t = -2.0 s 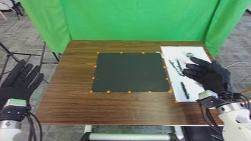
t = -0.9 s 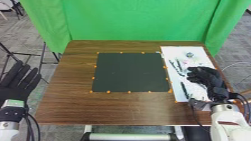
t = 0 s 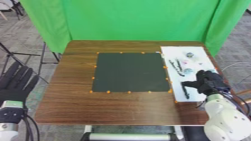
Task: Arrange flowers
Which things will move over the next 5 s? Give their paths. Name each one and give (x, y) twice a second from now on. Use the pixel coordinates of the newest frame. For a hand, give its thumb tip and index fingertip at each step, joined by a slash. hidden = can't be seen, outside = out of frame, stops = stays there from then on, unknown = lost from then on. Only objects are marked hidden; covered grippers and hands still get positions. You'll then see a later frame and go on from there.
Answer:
short dark green leafy sprig: (185, 90) (185, 90) (185, 90) (185, 90) (184, 90) (175, 82) (150, 68) (123, 64) hidden hidden (109, 83)
left: (0, 75)/(16, 62) (0, 75)/(16, 64) (0, 75)/(18, 64) (0, 75)/(20, 64) (0, 74)/(22, 63) (0, 75)/(26, 65) (0, 74)/(11, 63) (0, 74)/(22, 65) (1, 71)/(27, 63) (7, 70)/(34, 63) (11, 69)/(36, 62)
right: (182, 83)/(197, 74) (180, 90)/(193, 82) (181, 92)/(189, 86) (183, 92)/(185, 90) (181, 93)/(184, 90) (173, 87)/(176, 85) (146, 70)/(149, 68) (119, 68)/(122, 67) (116, 85)/(118, 82) (110, 87)/(112, 85) (109, 87)/(111, 85)

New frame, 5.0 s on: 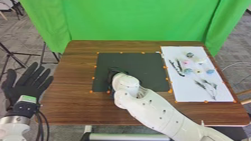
branching sprig with light green tufts: (207, 87) (207, 87) (207, 87) (207, 87) (207, 87) (207, 88) (208, 88) (209, 89) (210, 90) (208, 87) (184, 80)
left: (11, 69)/(36, 62) (8, 70)/(34, 63) (5, 71)/(31, 64) (1, 74)/(26, 66) (0, 77)/(23, 67) (0, 77)/(23, 67) (0, 78)/(23, 68) (0, 79)/(23, 69) (0, 79)/(24, 70) stops
right: (109, 87)/(111, 85) (109, 81)/(115, 76) (109, 74)/(118, 68) (151, 54)/(162, 50) (191, 76)/(202, 71) (201, 87)/(208, 82) (209, 90)/(211, 86) (210, 90)/(212, 87) (210, 95)/(212, 92) (209, 93)/(211, 91) (187, 84)/(189, 82)

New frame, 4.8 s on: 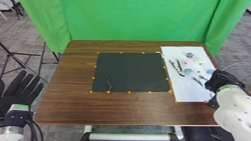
branching sprig with light green tufts: (204, 83) (154, 75) (144, 78) (134, 81) (128, 82) stops
left: (1, 80)/(24, 71) (1, 81)/(25, 72) (3, 79)/(27, 70) (5, 77)/(30, 69) (6, 76)/(31, 69) (7, 77)/(31, 70) (8, 78)/(32, 71) stops
right: (206, 87)/(209, 85) (158, 78)/(160, 77) (147, 81)/(150, 79) (137, 84)/(139, 82) (131, 85)/(133, 83) (131, 85)/(134, 83) (132, 84)/(135, 81) (147, 78)/(151, 75) (171, 70)/(178, 66) (174, 71)/(180, 68) (175, 71)/(178, 68)

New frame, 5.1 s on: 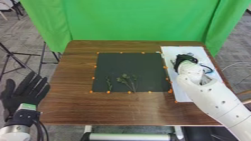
forked dark green sprig: (178, 68) (177, 69) (177, 70) (161, 75) (149, 79) (147, 80) (144, 81) (150, 81) (152, 81) (155, 80) (155, 80)
left: (10, 79)/(33, 72) (9, 80)/(32, 73) (8, 81)/(32, 74) (15, 78)/(37, 72) (21, 76)/(42, 70) (23, 77)/(44, 71) (26, 79)/(45, 73) (25, 80)/(45, 74) (24, 81)/(44, 75) (23, 82)/(43, 76) (21, 82)/(42, 76)
right: (175, 70)/(178, 69) (175, 72)/(178, 70) (175, 73)/(178, 71) (159, 80)/(161, 77) (146, 85)/(148, 82) (146, 86)/(148, 82) (141, 85)/(145, 82) (149, 86)/(151, 83) (152, 87)/(154, 82) stops

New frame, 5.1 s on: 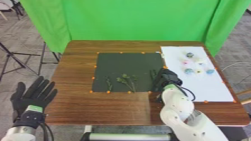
forked dark green sprig: (155, 80) (154, 80) (153, 81) (155, 80) (151, 81) (146, 81) (141, 81) (146, 81) (148, 81) stops
right: (153, 87)/(155, 82) (155, 84)/(157, 79) (154, 80)/(156, 76) (155, 80)/(156, 76) (151, 82)/(151, 78) (144, 85)/(145, 80) (138, 88)/(138, 83) (144, 87)/(145, 82) (147, 86)/(149, 82) stops

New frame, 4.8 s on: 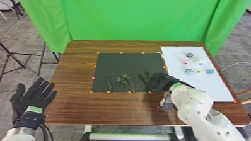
light blue flower head: (189, 71) (189, 71) (189, 71) hidden hidden hidden (169, 70) (135, 64) hidden hidden hidden
left: (21, 83)/(42, 78) (21, 83)/(42, 78) (21, 83)/(42, 78) (21, 78)/(42, 73) (23, 72)/(43, 67) (25, 69)/(45, 63) (26, 69)/(45, 64) (25, 71)/(44, 66) (28, 70)/(48, 65) (34, 68)/(52, 63) (37, 67)/(53, 62)
right: (147, 87)/(149, 84) (149, 85)/(151, 81) (156, 77)/(160, 71) (175, 73)/(179, 65) (183, 73)/(187, 66) (185, 76)/(187, 71) (175, 73)/(176, 69) (135, 65)/(135, 61) (106, 70)/(104, 66) (99, 79)/(97, 75) (102, 81)/(99, 77)

